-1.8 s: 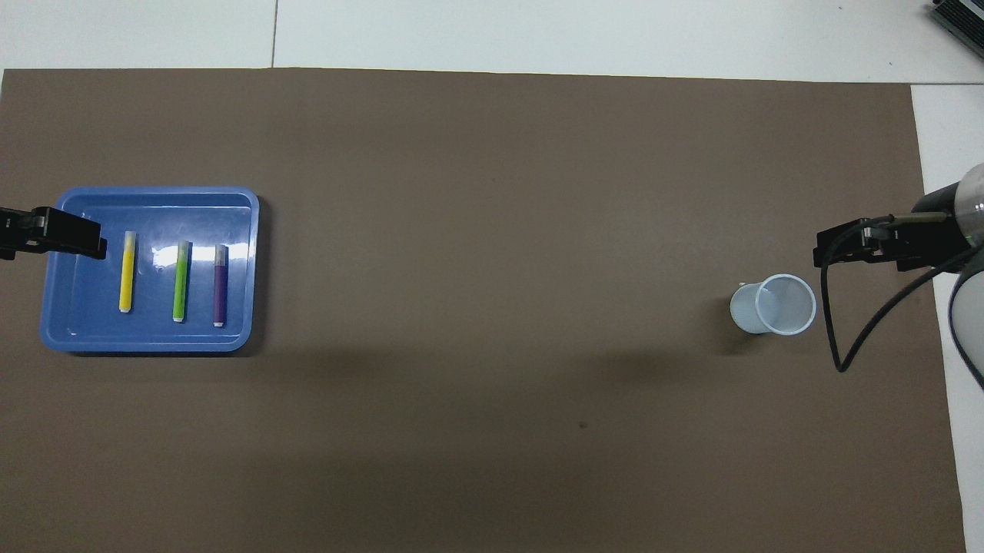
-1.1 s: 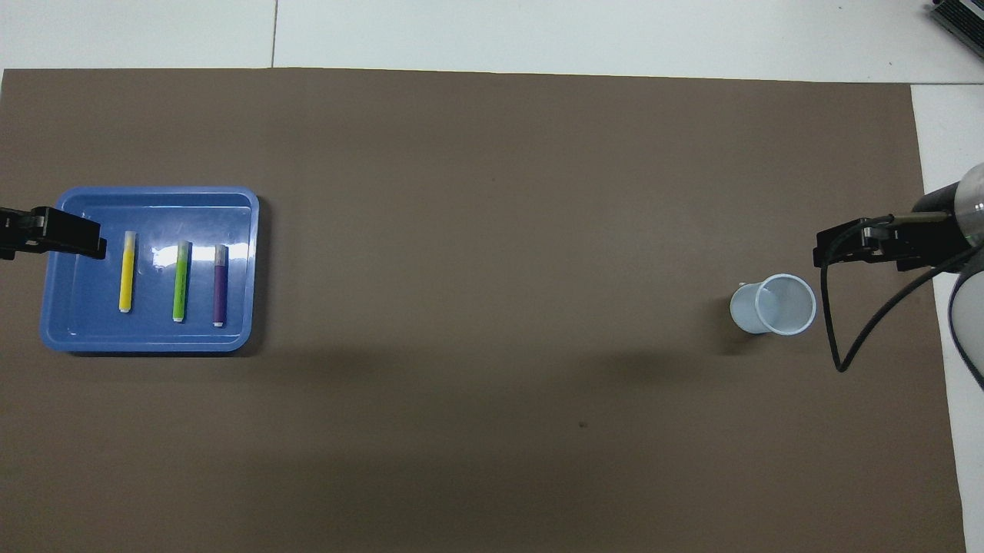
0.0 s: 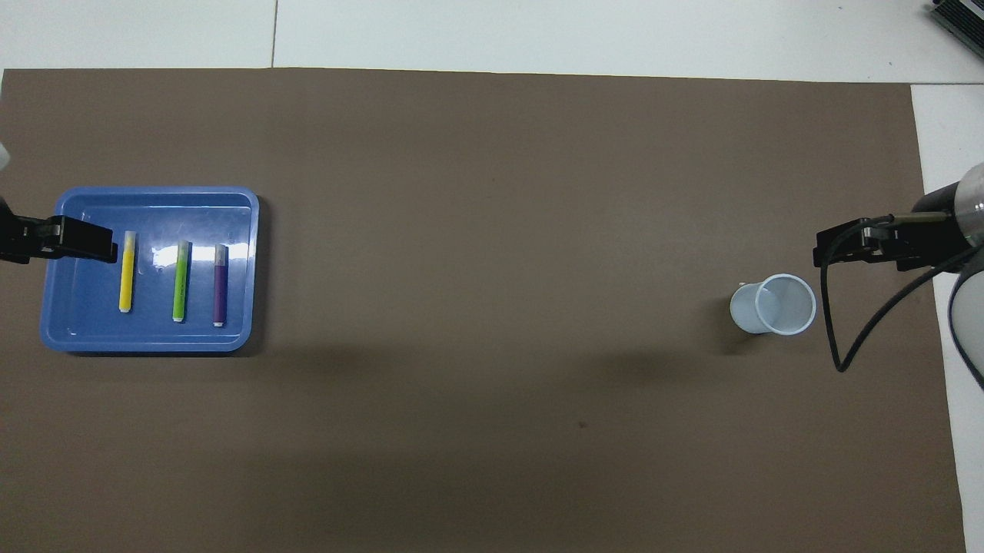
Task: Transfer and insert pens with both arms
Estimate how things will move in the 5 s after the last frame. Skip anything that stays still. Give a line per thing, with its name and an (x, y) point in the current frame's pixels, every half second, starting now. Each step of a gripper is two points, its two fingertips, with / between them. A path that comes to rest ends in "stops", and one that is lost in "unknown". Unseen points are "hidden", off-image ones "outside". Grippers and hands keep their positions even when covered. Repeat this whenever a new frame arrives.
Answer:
robot's left gripper: (109, 253)/(26, 254) (144, 276)/(68, 277) (165, 296)/(95, 298) (174, 294)/(105, 296) (168, 301)/(101, 303) (171, 303)/(105, 304) (187, 287)/(125, 290) (219, 273)/(163, 276) (236, 272)/(182, 274) (236, 274)/(195, 275) (221, 272)/(212, 272)
robot's right gripper: (897, 262)/(819, 258) (897, 262)/(819, 258) (897, 262)/(819, 258) (897, 262)/(819, 258) (897, 262)/(819, 258) (888, 262)/(809, 260) (838, 263)/(760, 269) (778, 266)/(709, 268) (714, 314)/(649, 315) (644, 332)/(582, 324) (595, 317)/(541, 287)

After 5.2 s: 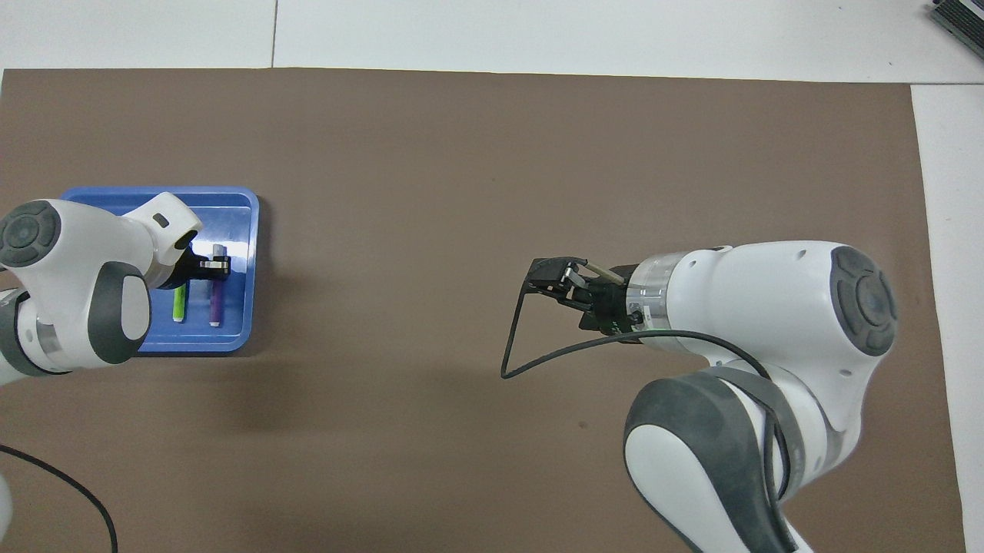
purple pen: (217, 286) (213, 280) (214, 277) (230, 285) (259, 294) (273, 310) (297, 315) (299, 319) (307, 327) stops
robot's left gripper: (221, 272)/(212, 272) (220, 271)/(211, 272) (220, 259)/(210, 261) (227, 267)/(218, 273) (262, 272)/(256, 282) (267, 294)/(265, 306) (296, 305)/(297, 317) (308, 314)/(310, 327) stops
robot's right gripper: (577, 320)/(525, 285) (518, 318)/(478, 270) (478, 314)/(445, 261) (456, 315)/(432, 255) (420, 340)/(389, 285) (377, 368)/(334, 321) (363, 357)/(320, 312) (346, 345)/(305, 303) (348, 334)/(314, 298) (339, 334)/(311, 305) (329, 328)/(316, 315)

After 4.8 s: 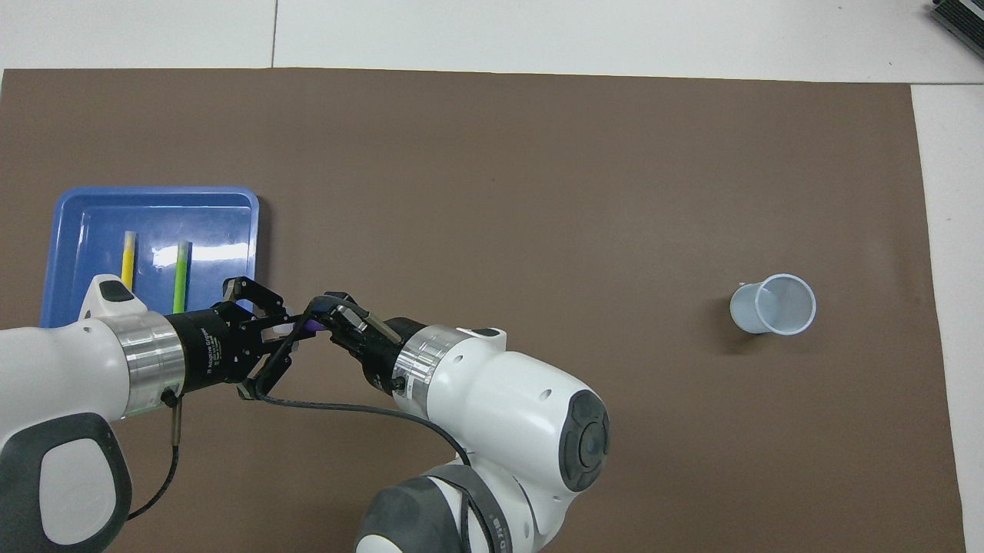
purple pen: (306, 327) (305, 324) (313, 323) (343, 333) (437, 325) (536, 319) hidden hidden hidden hidden (768, 301)
robot's left gripper: (306, 316)/(308, 328) (304, 314)/(306, 327) (291, 299)/(297, 341) (284, 310)/(281, 354) (237, 345)/(216, 371) (184, 357)/(153, 368) (170, 344)/(135, 350) (174, 307)/(138, 311) (179, 285)/(145, 289) (184, 265)/(151, 268) (190, 261)/(162, 264)
robot's right gripper: (334, 333)/(311, 309) (327, 326)/(319, 318) (328, 326)/(320, 317) (357, 335)/(347, 329) (445, 327)/(434, 325) (541, 309)/(531, 311) (668, 319)/(659, 325) (776, 287)/(770, 298) (785, 269)/(780, 280) (781, 286)/(776, 296) (783, 278)/(770, 303)

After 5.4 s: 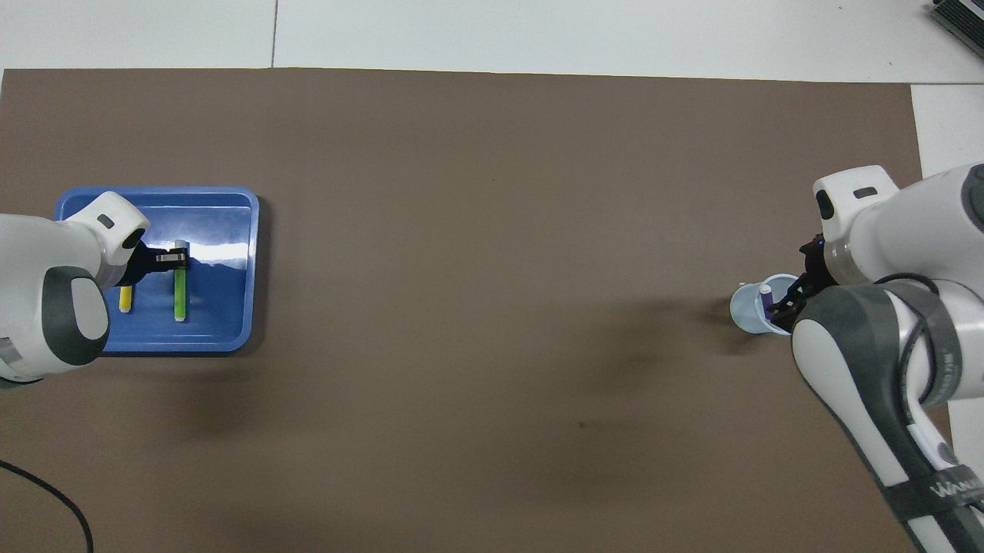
green pen: (180, 281) (177, 281) (174, 280) (227, 277) (267, 271) (294, 290) (314, 314) (323, 323) stops
robot's left gripper: (183, 261)/(174, 262) (184, 263)/(174, 264) (180, 260)/(170, 263) (222, 260)/(213, 267) (267, 254)/(263, 265) (284, 277)/(283, 289) (314, 311)/(314, 324) (320, 311)/(320, 324) stops
robot's right gripper: (807, 254)/(777, 309) (794, 270)/(755, 321) (717, 301)/(658, 320) (646, 314)/(583, 302) (560, 321)/(506, 279) (489, 304)/(445, 251) (416, 318)/(369, 270) (390, 344)/(343, 296) (375, 349)/(335, 310) (358, 340)/(341, 325) (353, 335)/(344, 327)

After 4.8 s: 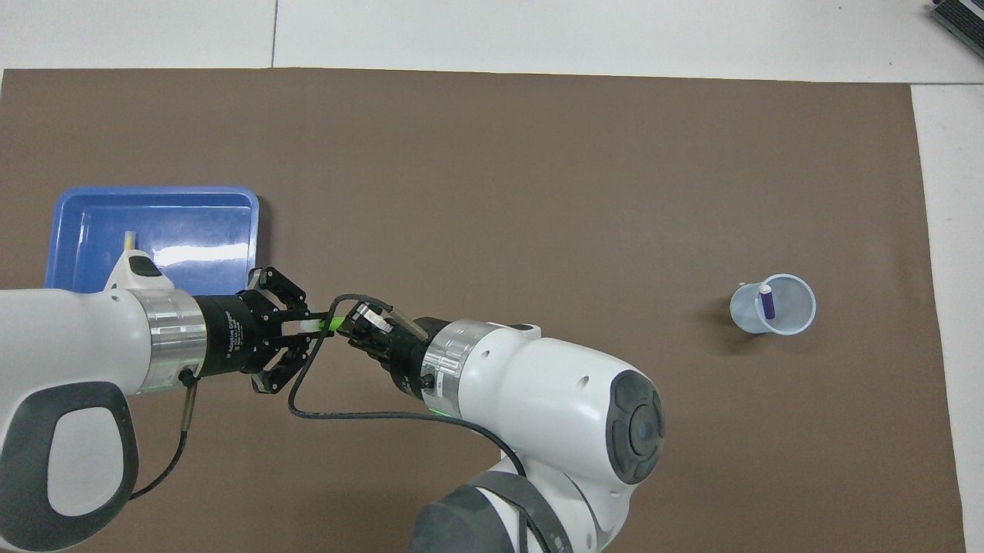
green pen: (327, 326) (327, 325) (327, 324) (327, 325) (327, 327) (356, 328) (461, 330) (632, 350) hidden hidden hidden
robot's left gripper: (326, 315)/(327, 328) (326, 314)/(327, 327) (326, 314)/(327, 327) (324, 314)/(325, 327) (326, 316)/(326, 329) (323, 305)/(325, 340) (315, 288)/(309, 362) (253, 323)/(210, 374) (189, 343)/(130, 363) (164, 336)/(105, 343) (167, 313)/(108, 312)
robot's right gripper: (353, 336)/(344, 327) (353, 335)/(345, 327) (353, 335)/(345, 326) (372, 340)/(344, 309) (362, 326)/(353, 316) (366, 328)/(357, 319) (468, 322)/(457, 317) (647, 338)/(635, 341) (775, 310)/(768, 321) (795, 268)/(789, 279) (800, 287)/(794, 298)

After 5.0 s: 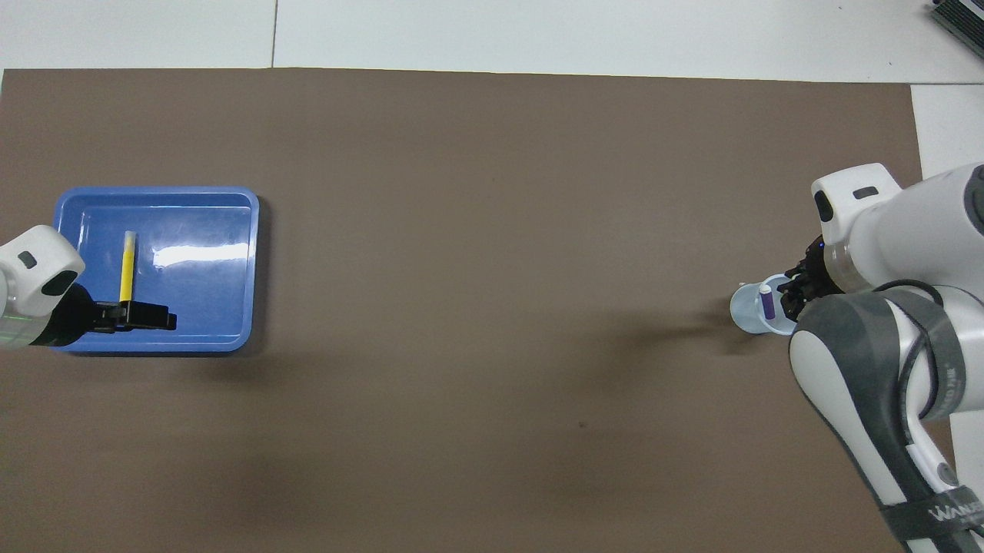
yellow pen: (128, 272) (128, 272) (128, 272) (128, 272) (128, 272) (128, 272) (130, 272) (128, 276) (126, 284) (163, 290) (195, 289)
robot's left gripper: (167, 313)/(108, 312) (160, 310)/(101, 303) (149, 300)/(94, 292) (137, 282)/(84, 274) (146, 271)/(97, 263) (144, 269)/(114, 264) (135, 266)/(125, 264) (133, 272)/(124, 271) (131, 278)/(121, 279) (163, 280)/(154, 286) (200, 281)/(194, 292)
robot's right gripper: (800, 287)/(794, 298) (807, 272)/(778, 321) (755, 286)/(712, 327) (665, 316)/(606, 329) (611, 338)/(548, 329) (562, 345)/(505, 313) (515, 352)/(468, 303) (501, 344)/(460, 289) (500, 345)/(459, 290) stops

